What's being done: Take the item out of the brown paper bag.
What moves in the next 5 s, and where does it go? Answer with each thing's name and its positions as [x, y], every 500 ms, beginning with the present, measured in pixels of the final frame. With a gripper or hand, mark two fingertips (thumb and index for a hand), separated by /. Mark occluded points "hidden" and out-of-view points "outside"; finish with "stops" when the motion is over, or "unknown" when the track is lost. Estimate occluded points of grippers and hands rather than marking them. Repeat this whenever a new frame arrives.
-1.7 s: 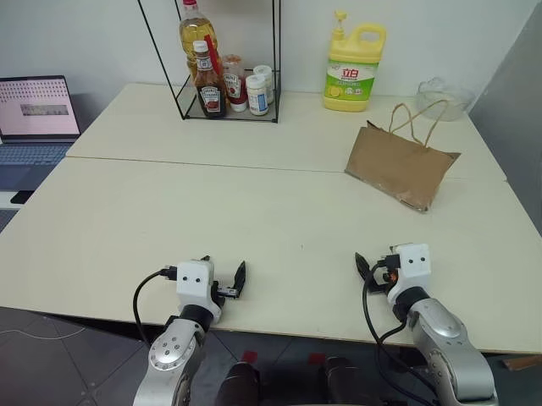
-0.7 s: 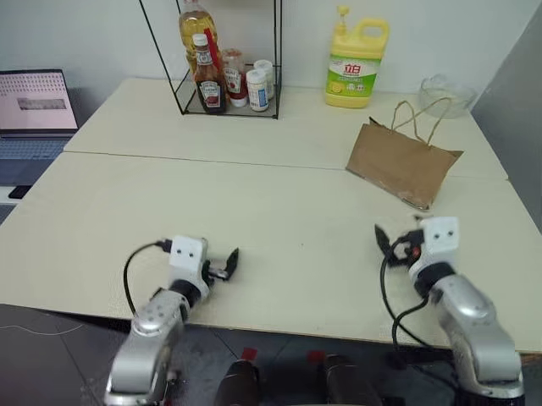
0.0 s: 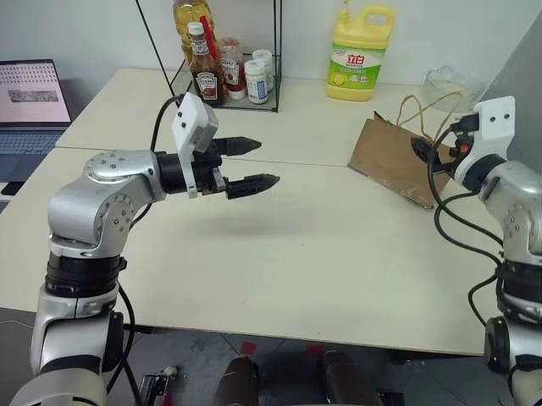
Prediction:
brown paper bag: [404, 159] [402, 158] [399, 157] [396, 156] [383, 154] [352, 153] [288, 161] [262, 171] [261, 178] stops
left gripper: [262, 145]/[280, 178] [258, 144]/[278, 177] [255, 144]/[276, 175] [254, 145]/[275, 176] [252, 147]/[273, 178] [246, 157]/[268, 186] [210, 178]/[238, 202] [189, 183]/[221, 204] [191, 183]/[223, 205] [196, 182]/[228, 204] [198, 176]/[229, 200]
right gripper: [412, 138]/[453, 129] [399, 128]/[432, 120] [386, 118]/[410, 112] [388, 112]/[394, 109] [376, 108]/[379, 105] [343, 101]/[345, 98] [274, 107]/[276, 104] [246, 118]/[248, 116] [242, 128]/[244, 126] [240, 136]/[248, 131] [244, 134]/[266, 123]
human hand: outside outside outside outside outside outside outside [14, 146]/[27, 147] [11, 148]/[23, 151] [8, 151]/[18, 156] outside

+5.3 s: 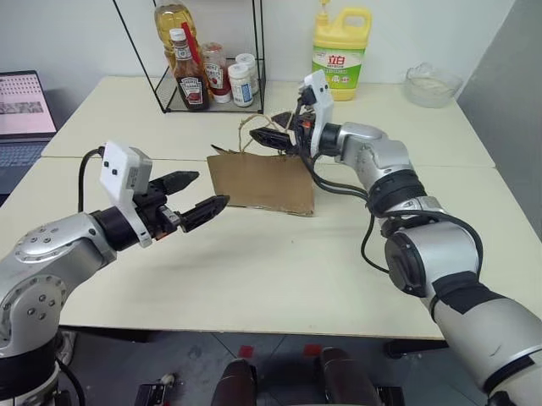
brown paper bag: [263, 180] [263, 180] [266, 180] [269, 179] [271, 178] [267, 195] [263, 212] [258, 227] stops
left gripper: [200, 173]/[230, 197] [205, 173]/[235, 196] [197, 154]/[227, 177] [189, 136]/[219, 157] [189, 107]/[218, 130] [208, 136]/[227, 164] [226, 164]/[235, 199] [244, 199]/[238, 241] [250, 239]/[235, 282] [241, 250]/[222, 293] [257, 243]/[247, 267]
right gripper: [249, 132]/[271, 118] [265, 151]/[285, 134] [282, 164]/[305, 146] [299, 177]/[325, 157] [314, 191]/[343, 169] [316, 200]/[344, 178] [317, 209]/[345, 186] [319, 229]/[345, 204] [332, 261]/[349, 228] [331, 287]/[343, 249] [322, 303]/[326, 259]

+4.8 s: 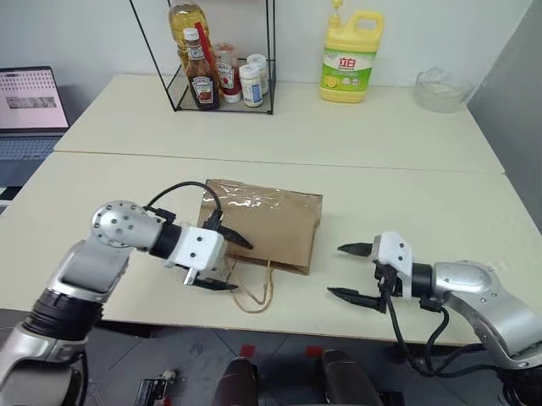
brown paper bag: [259, 226] [258, 225] [255, 223] [255, 220] [255, 217] [256, 213] [261, 205] [268, 195] [261, 199] [265, 198] [267, 200]
orange soda bottle: hidden hidden [260, 228] [260, 227] [261, 220] [262, 214] [264, 209] [268, 203] [265, 206] [265, 205] [265, 210]
left gripper: [253, 248]/[239, 287] [263, 235]/[260, 239] [263, 183]/[262, 186] [262, 155]/[262, 159] [263, 138]/[262, 142] [262, 129]/[261, 132] [258, 126]/[257, 130] [257, 121]/[257, 124] [262, 120]/[261, 124] [265, 119]/[264, 122] [266, 119]/[266, 122]
right gripper: [327, 288]/[337, 248] [314, 324]/[309, 275] [305, 319]/[298, 272] [307, 296]/[307, 248] [279, 260]/[289, 214] [239, 238]/[255, 200] [246, 223]/[266, 195] [295, 212]/[314, 184] [257, 213]/[279, 186] [263, 219]/[279, 190] [272, 227]/[281, 196]

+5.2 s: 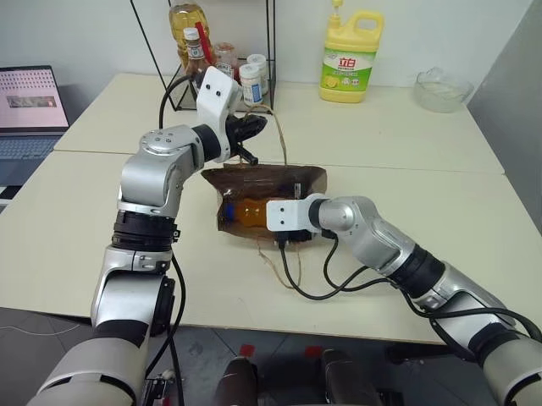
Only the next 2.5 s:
brown paper bag: [267, 202] [265, 200] [265, 193] [265, 189] stops
orange soda bottle: [264, 214] [264, 217] [288, 182] [364, 174] [399, 210] [398, 210]
left gripper: [267, 119]/[266, 123] [267, 119]/[266, 123] [257, 125]/[256, 128] [253, 126]/[252, 130] [253, 123]/[256, 129] [247, 120]/[257, 129]
right gripper: [277, 232]/[283, 200] [278, 232]/[282, 202] [298, 207]/[309, 168] [366, 198]/[383, 165] [397, 225]/[412, 195] [384, 219]/[401, 182]

